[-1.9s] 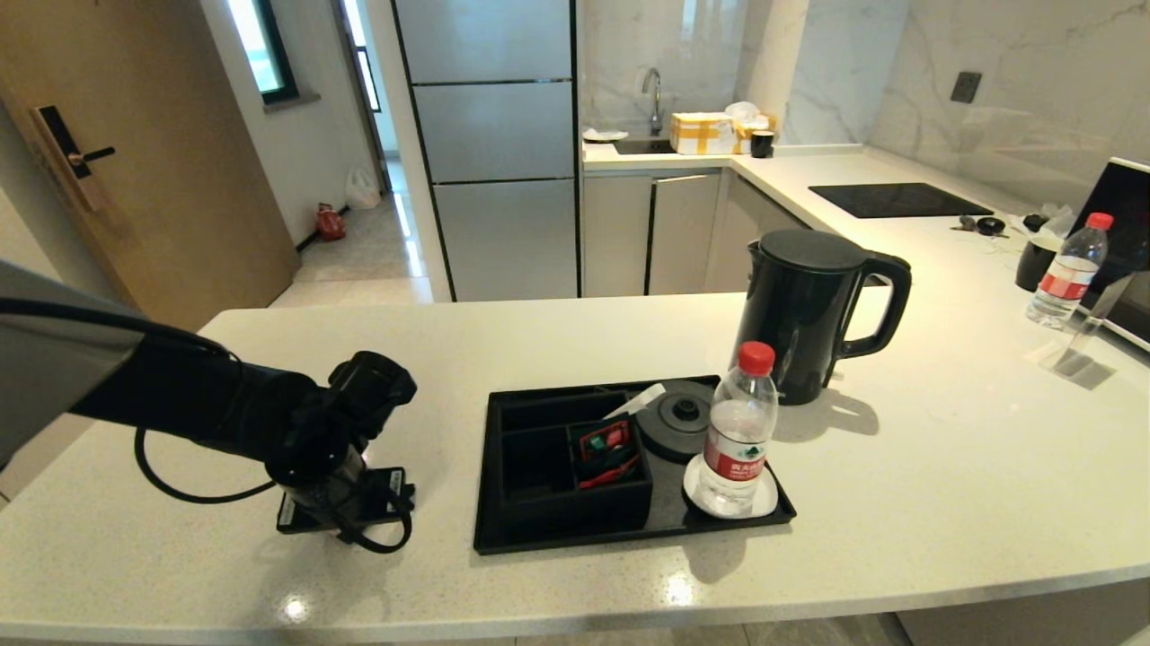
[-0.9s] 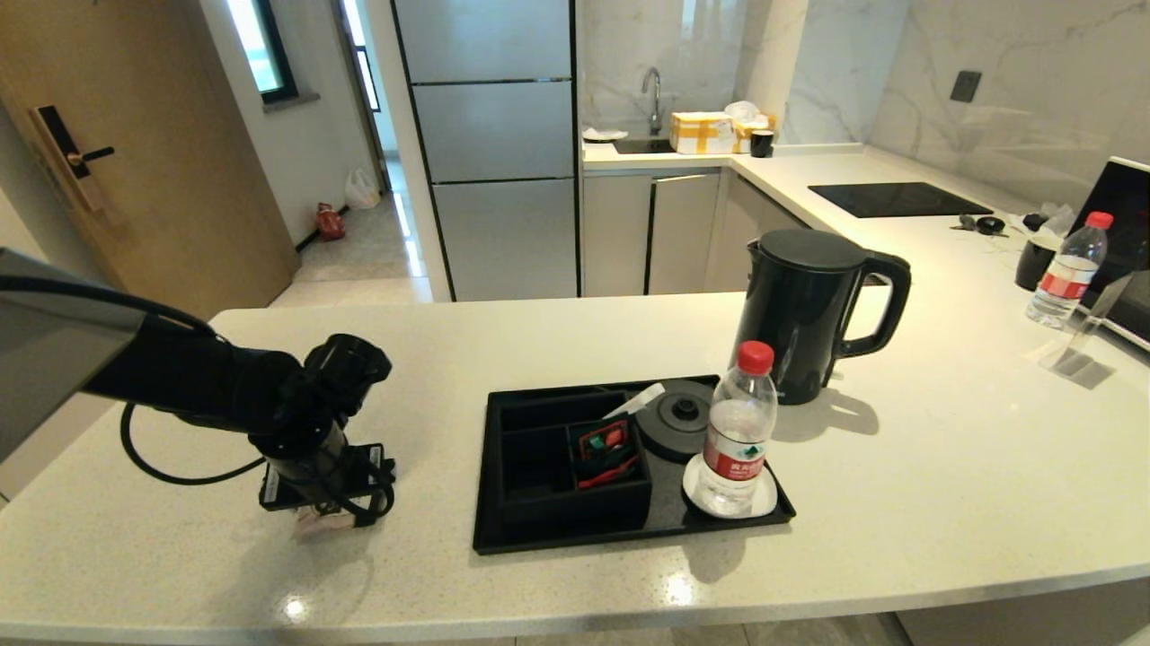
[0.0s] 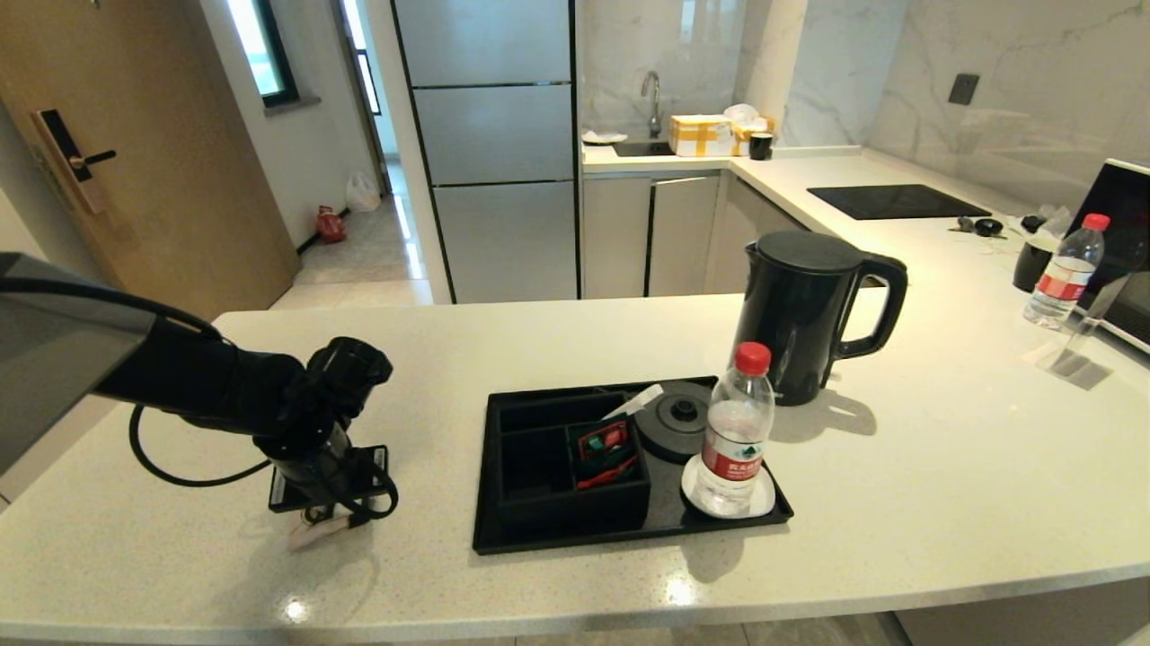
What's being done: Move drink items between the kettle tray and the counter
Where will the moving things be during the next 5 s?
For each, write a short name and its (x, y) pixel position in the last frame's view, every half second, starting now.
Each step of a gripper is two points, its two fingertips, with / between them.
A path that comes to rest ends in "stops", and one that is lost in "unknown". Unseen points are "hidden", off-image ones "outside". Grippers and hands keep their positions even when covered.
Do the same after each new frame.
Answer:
pink tea packet: (323, 517) (323, 517) (323, 517) (340, 501) (358, 483) (381, 465) (456, 441) (490, 433) (524, 425) (550, 422) (544, 443)
robot's left gripper: (313, 525)/(357, 520) (315, 532)/(359, 526) (314, 532)/(358, 527) (342, 515)/(354, 512) (356, 487)/(359, 487) (390, 447)/(394, 446) (469, 416)/(473, 416) (525, 396)/(528, 396) (560, 362)/(563, 362) (561, 401)/(565, 400) (551, 429)/(554, 429)

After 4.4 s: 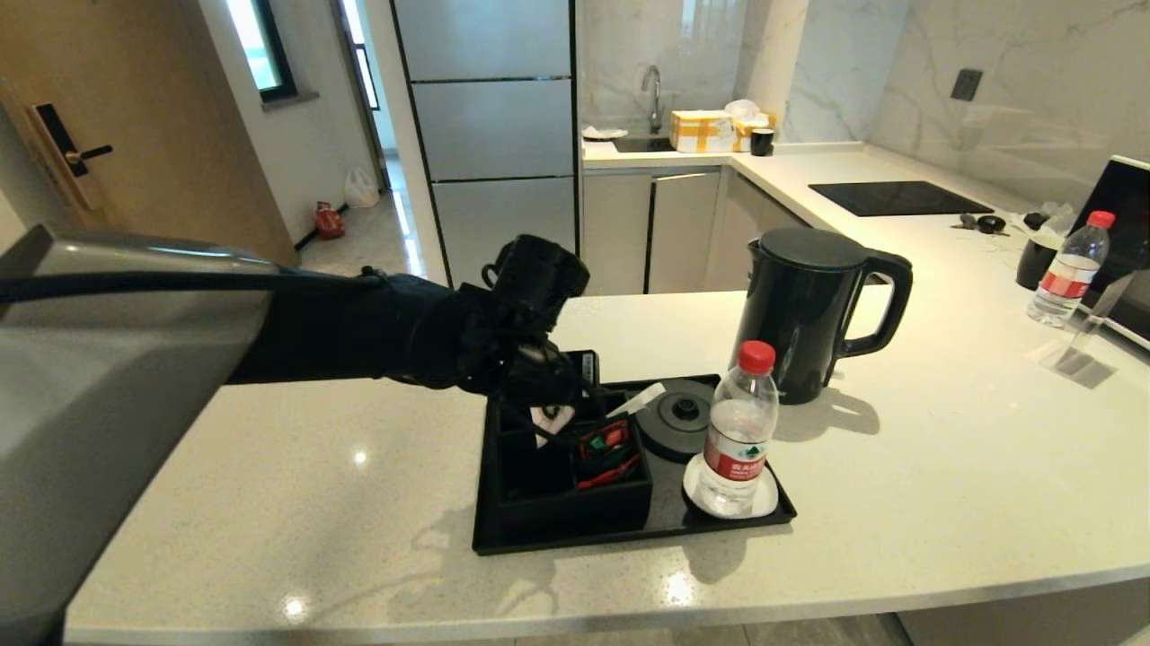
pink tea packet: (552, 418) (545, 439) (539, 459) (536, 458) stops
robot's left gripper: (564, 391)/(568, 391) (552, 423)/(555, 423) (550, 437)/(553, 437) (549, 431)/(561, 431) (524, 431)/(581, 432) (512, 431)/(589, 433) (502, 420)/(590, 420) (440, 392)/(501, 389) (395, 398)/(399, 398) (370, 410)/(375, 409) (195, 468)/(201, 465)

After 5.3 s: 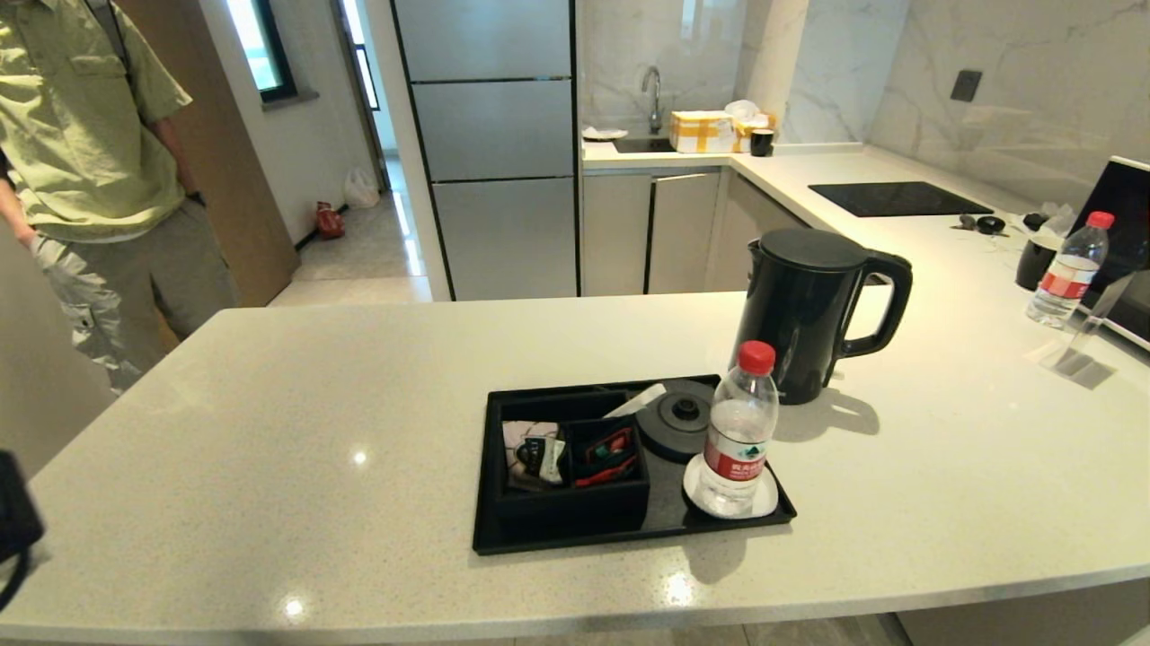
robot's left gripper: (26, 555)/(34, 551) outside outside outside outside outside outside outside stops

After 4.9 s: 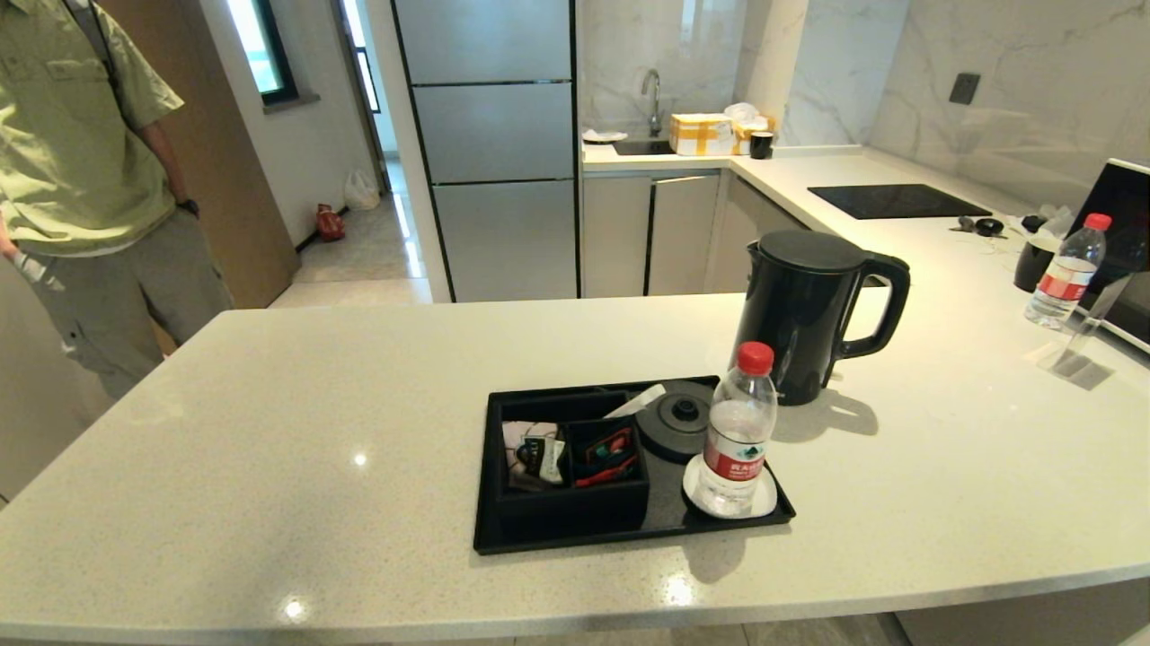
robot's right gripper: outside outside outside (1099, 476)/(1103, 476) (921, 320)/(923, 320) (901, 331)/(903, 331) (887, 342)/(918, 347) (870, 338)/(930, 348) (854, 317)/(922, 327) stops

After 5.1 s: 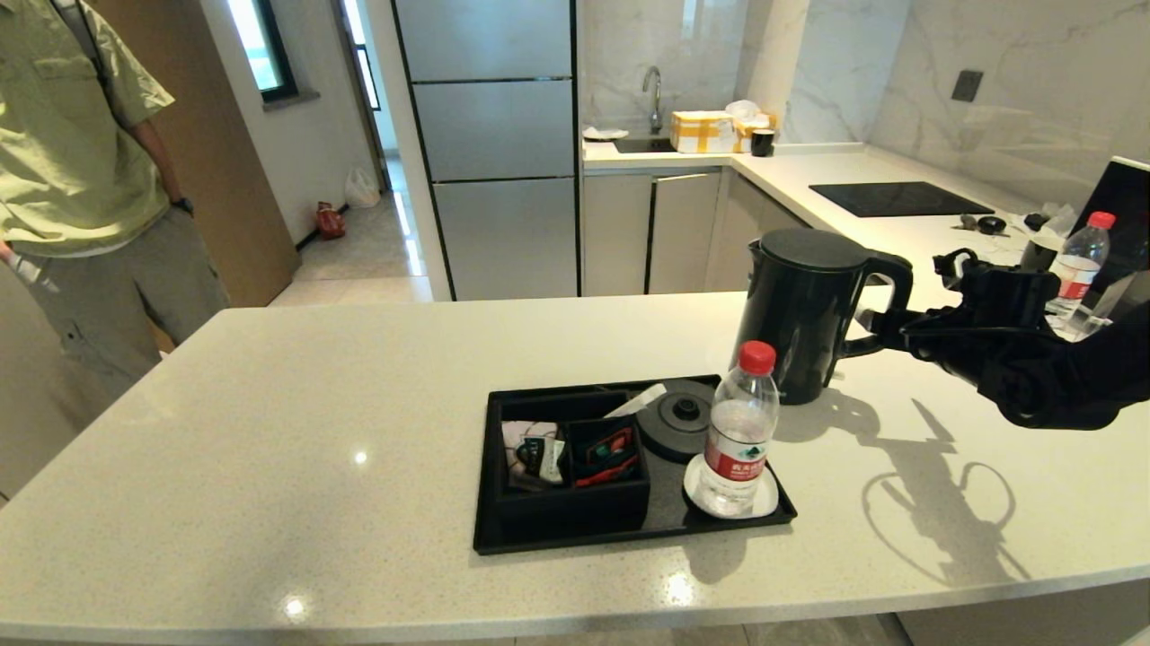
black electric kettle: (805, 314) (805, 314) (817, 319) (821, 320) (816, 307) (801, 295) (768, 302) (736, 318) (720, 333) (714, 340) (709, 347)
robot's right gripper: (850, 314)/(920, 324) (852, 320)/(909, 325) (868, 323)/(882, 323) (865, 322)/(879, 323) (867, 299)/(882, 301) (860, 278)/(875, 280) (814, 281)/(828, 282) (796, 288)/(811, 289) (770, 307)/(784, 308) (761, 318)/(775, 318) (757, 325)/(770, 325)

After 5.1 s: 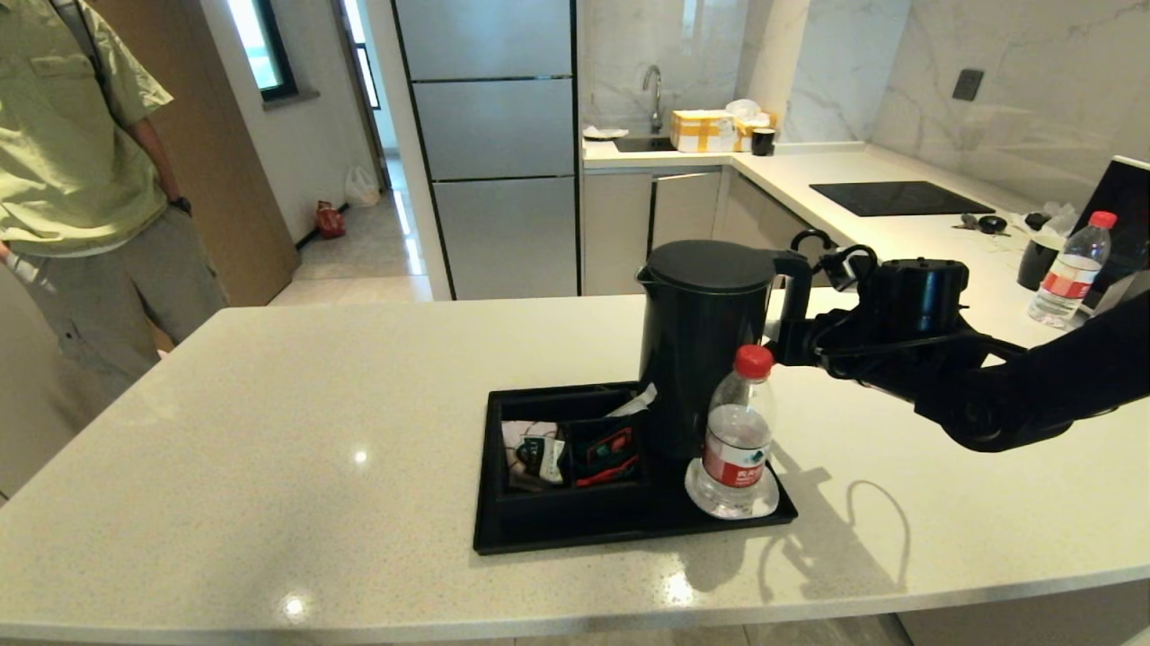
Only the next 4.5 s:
robot's right gripper: (759, 326)/(772, 325) (772, 329)/(785, 328) (765, 334)/(777, 334) (755, 342)/(767, 341) (760, 346)/(772, 344) (769, 346)/(782, 344) (773, 347)/(786, 345) (758, 354)/(771, 351) stops

